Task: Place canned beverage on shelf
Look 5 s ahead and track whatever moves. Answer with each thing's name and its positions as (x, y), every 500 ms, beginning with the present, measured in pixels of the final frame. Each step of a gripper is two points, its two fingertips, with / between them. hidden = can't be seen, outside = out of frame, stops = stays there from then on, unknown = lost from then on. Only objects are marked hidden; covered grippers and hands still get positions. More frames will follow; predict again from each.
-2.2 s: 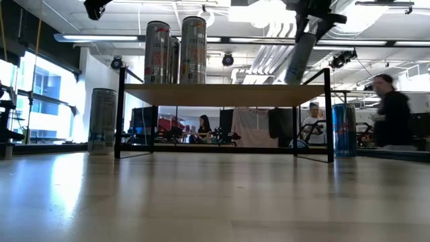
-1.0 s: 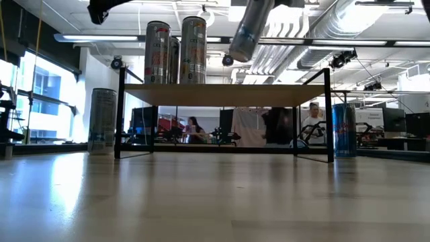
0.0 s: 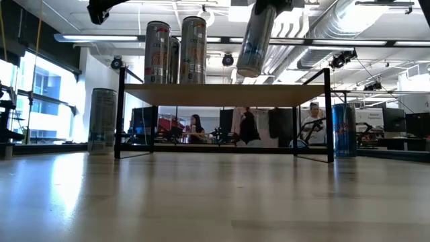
silver and blue Celsius can: (257, 39) (259, 36) (253, 45) (251, 50) (254, 50) stops
robot's right gripper: (258, 16)/(264, 27) (260, 12)/(267, 24) (253, 21)/(261, 34) (251, 26)/(259, 39) (251, 25)/(259, 39) (251, 24)/(259, 38) (255, 15)/(262, 30) (256, 12)/(264, 27) (262, 5)/(270, 19) outside outside/(304, 5)

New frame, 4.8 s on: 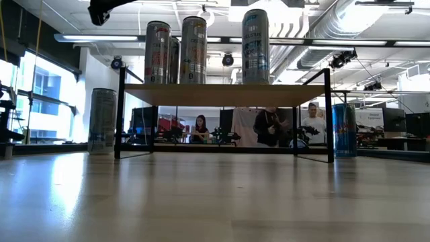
silver and blue Celsius can: (256, 48) (256, 48) (256, 48) (256, 48) (256, 48) (256, 48) (256, 48) (255, 49) (250, 52) (243, 54) (231, 58)
robot's right gripper: outside outside/(299, 12) outside outside/(282, 10) (261, 26)/(277, 43) (261, 35)/(278, 46) (250, 42)/(266, 50) (248, 48)/(261, 54) (245, 52)/(259, 58) (239, 58)/(249, 64) (227, 58)/(235, 64)

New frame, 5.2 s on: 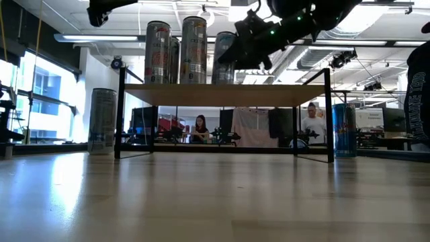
robot's left gripper: outside (139, 0)/outside (139, 0)/outside (139, 0)/outside (139, 0)/outside (139, 0)/outside outside outside outside (85, 69)/(98, 59) (95, 77)/(96, 68)
robot's right gripper: (220, 61)/(228, 68) (214, 65)/(222, 70) (215, 66)/(223, 71) (216, 67)/(224, 72) (216, 70)/(228, 76) (234, 58)/(243, 67) (273, 36)/(281, 52) outside/(299, 27) (287, 2)/(297, 30) (285, 9)/(296, 36) (279, 19)/(291, 44)

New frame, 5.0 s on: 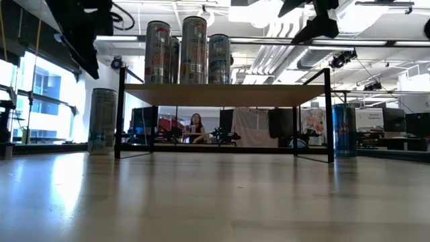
silver and blue Celsius can: (102, 122) (102, 122) (102, 122) (102, 122) (90, 90) hidden hidden hidden hidden (228, 28) (222, 41)
robot's left gripper: (95, 77)/(96, 68) (102, 91)/(106, 83) (99, 102)/(104, 97) (100, 103)/(104, 99) (90, 82)/(96, 78) (75, 28)/(84, 16) outside outside outside (217, 14)/(228, 2) (209, 23)/(220, 13)
robot's right gripper: (279, 19)/(291, 44) (276, 26)/(289, 52) (276, 26)/(288, 52) (276, 26)/(288, 52) (276, 26)/(288, 52) (276, 26)/(288, 52) (276, 29)/(288, 53) (290, 17)/(300, 41) (296, 19)/(307, 41) (296, 20)/(308, 42) (293, 23)/(305, 44)

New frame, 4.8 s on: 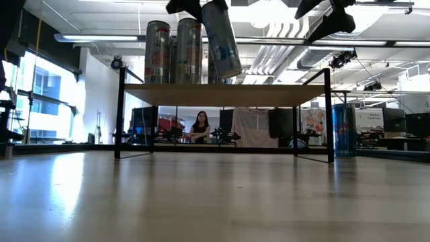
silver and blue Celsius can: (221, 40) (223, 42) (225, 44) (226, 46) (221, 47) stops
robot's left gripper: (208, 24)/(219, 14) (212, 29)/(222, 19) (214, 34)/(224, 25) (214, 32)/(225, 21) (219, 17)/(228, 4) (210, 32)/(217, 21) (213, 33)/(220, 22) (214, 33)/(221, 22) (214, 33)/(221, 22) (213, 33)/(220, 22) (214, 38)/(221, 27)
robot's right gripper: (295, 20)/(307, 42) (268, 17)/(280, 41) (264, 23)/(276, 46) (262, 23)/(273, 45) (262, 21)/(273, 43) stops

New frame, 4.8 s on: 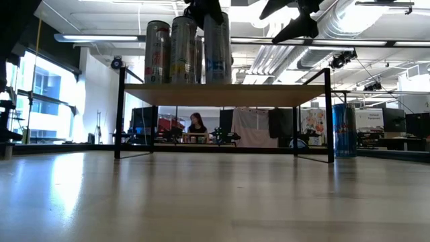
robot's left gripper: (212, 35)/(219, 24) (215, 38)/(222, 27) (213, 41)/(223, 26) (213, 19)/outside outside outside outside outside outside outside outside
robot's right gripper: (260, 20)/(272, 42) (260, 19)/(272, 42) (260, 19)/(271, 42) (259, 18)/(270, 40) (242, 2)/(252, 28) (224, 22)/(247, 35) (215, 36)/(239, 47) (212, 40)/(236, 52) (205, 47)/(231, 58) (211, 53)/(229, 60) (207, 50)/(221, 57)

